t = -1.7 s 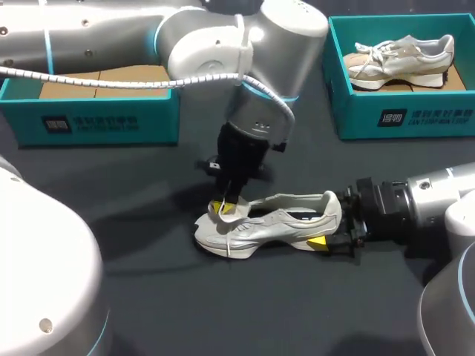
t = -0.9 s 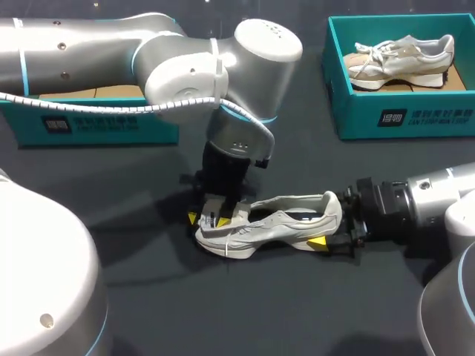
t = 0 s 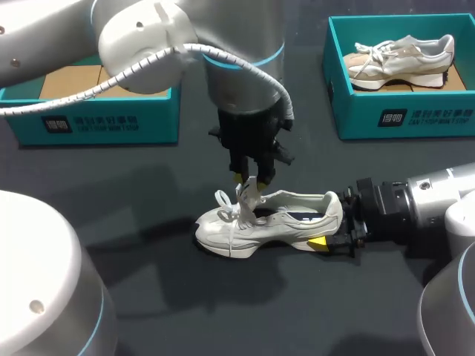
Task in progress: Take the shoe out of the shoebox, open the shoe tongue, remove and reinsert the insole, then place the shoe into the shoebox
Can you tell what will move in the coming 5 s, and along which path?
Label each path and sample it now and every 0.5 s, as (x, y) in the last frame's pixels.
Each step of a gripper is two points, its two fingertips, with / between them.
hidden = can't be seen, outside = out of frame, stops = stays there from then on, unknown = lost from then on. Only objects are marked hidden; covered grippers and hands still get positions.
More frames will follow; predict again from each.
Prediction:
robot's left gripper: (247, 182)/(262, 188) (268, 184)/(268, 184) (276, 198)/(276, 198) (289, 201)/(289, 202) (299, 204)/(299, 204) (305, 209)/(305, 209) (293, 222)/(293, 222) (284, 225)/(282, 234) (285, 225)/(283, 239) (284, 225)/(284, 233) (280, 222)/(280, 223)

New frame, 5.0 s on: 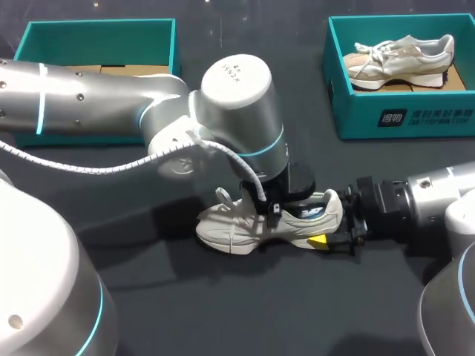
blue and black insole: (268, 221) (269, 215) (269, 210) (284, 202) (288, 205) (288, 205) (288, 205) (288, 203) (294, 195) (302, 180) (303, 161)
robot's left gripper: (280, 222)/(280, 223) (274, 214)/(274, 215) (274, 204)/(274, 205) (292, 195)/(292, 196) (303, 187)/(305, 213) (308, 188)/(312, 214) (313, 192)/(317, 210) (317, 193)/(319, 204) (323, 189)/(324, 191) (339, 173)/(339, 175) (327, 163)/(327, 165)

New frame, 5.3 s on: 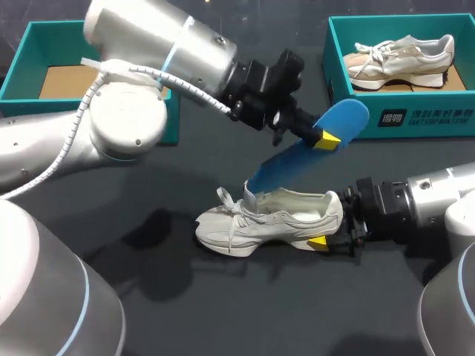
blue and black insole: (307, 149) (277, 139) (267, 155) (258, 171) (252, 177) (247, 183) (245, 183) stops
robot's left gripper: (336, 143)/(336, 145) (307, 127)/(306, 129) (295, 130)/(294, 132) (284, 155)/(283, 157) (275, 162)/(275, 163) (267, 158)/(267, 160) (263, 157)/(263, 159) stops
robot's right gripper: (309, 242)/(306, 212) (309, 242)/(306, 212) (309, 242)/(306, 212) (309, 242)/(306, 212) (309, 242)/(306, 212) (309, 242)/(306, 212) (309, 242)/(306, 212) (315, 243)/(312, 211) (327, 237)/(325, 206) (328, 225)/(328, 194) (326, 221)/(326, 190)

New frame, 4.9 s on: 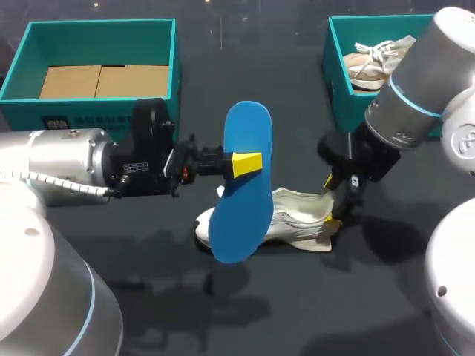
white sneaker: (269, 223) (269, 223) (269, 223) (269, 223) (269, 223) (269, 223) (267, 219) (269, 215) (273, 210) stops
robot's right gripper: (328, 224)/(328, 192) (317, 219)/(318, 187) (312, 210)/(312, 178) (296, 205)/(293, 173) (289, 214)/(286, 183) (286, 213)/(284, 197) (282, 205)/(282, 204) (290, 198)/(291, 197) (297, 197)/(298, 196) (290, 205)/(291, 204) (286, 210)/(288, 210)

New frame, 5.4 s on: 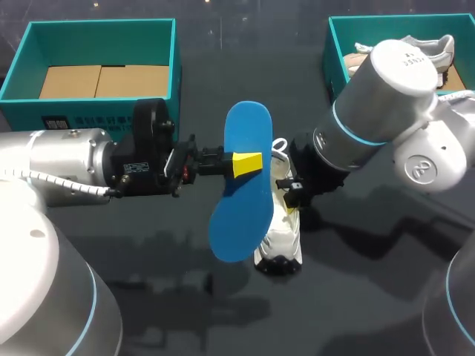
blue and black insole: (243, 183) (243, 183) (243, 183) (244, 182) (249, 132) (260, 104) (275, 90) (271, 93) (269, 91) (268, 91) (274, 101)
robot's left gripper: (261, 158)/(261, 159) (261, 158)/(261, 159) (261, 158)/(261, 159) (262, 157)/(262, 159) (263, 118)/(263, 121) (279, 99)/(279, 103) (293, 92)/(293, 95) (294, 102)/(294, 105) (293, 98)/(292, 101) (293, 103)/(293, 106) (293, 118)/(292, 120)
robot's right gripper: (286, 212)/(288, 212) (283, 212)/(287, 211) (275, 199)/(301, 197) (292, 193)/(316, 192) (314, 164)/(327, 170) (321, 162)/(332, 170) (341, 130)/(342, 147) (340, 114)/(338, 138) (340, 94)/(333, 126) (340, 94)/(333, 126) (336, 75)/(329, 111)

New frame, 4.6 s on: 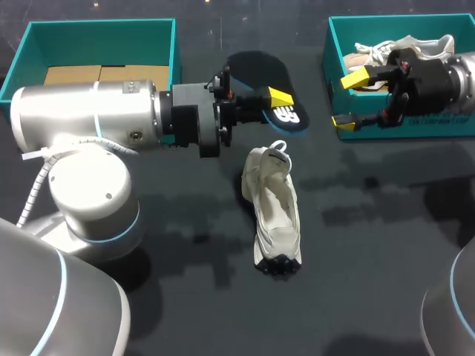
blue and black insole: (268, 90) (276, 104) (286, 111) (287, 114) (291, 114) (294, 114) (295, 115) (295, 114) (299, 128) (295, 138) (294, 140)
robot's left gripper: (292, 103)/(291, 106) (297, 120)/(297, 122) (308, 130)/(307, 132) (310, 133)/(309, 135) (313, 131)/(313, 133) (317, 132)/(316, 134) (319, 133)/(319, 135) (320, 135)/(318, 138) (297, 116)/(287, 146) (262, 104)/(247, 141) (248, 94)/(230, 131)
robot's right gripper: (341, 87)/(333, 120) (334, 74)/(327, 109) (322, 75)/(317, 109) (317, 79)/(313, 112) (302, 91)/(300, 117) (291, 102)/(290, 118) (285, 111)/(285, 121) (285, 116)/(285, 118) (289, 128)/(289, 129) (283, 142)/(283, 143) (284, 141)/(284, 143)

